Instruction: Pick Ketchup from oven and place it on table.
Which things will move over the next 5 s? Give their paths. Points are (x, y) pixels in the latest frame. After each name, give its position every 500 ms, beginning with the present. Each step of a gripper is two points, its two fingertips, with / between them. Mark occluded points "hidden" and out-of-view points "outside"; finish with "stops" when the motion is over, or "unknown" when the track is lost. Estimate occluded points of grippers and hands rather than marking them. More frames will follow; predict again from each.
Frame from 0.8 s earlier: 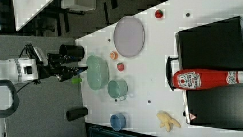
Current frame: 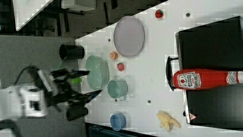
red ketchup bottle: (207, 79) (207, 79) (207, 80) (196, 78) (159, 68) (121, 58) (105, 61) (127, 73) (145, 75) (149, 76) (153, 77)
black robot gripper: (90, 72)/(102, 90) (143, 64)/(155, 89) (180, 66)/(186, 90) (192, 69)/(194, 88) (154, 60)/(160, 76) (117, 51)/(127, 64) (102, 55)/(112, 64) (126, 69)/(133, 77) (129, 66)/(137, 76) (100, 57)/(111, 70) (71, 49)/(85, 64)

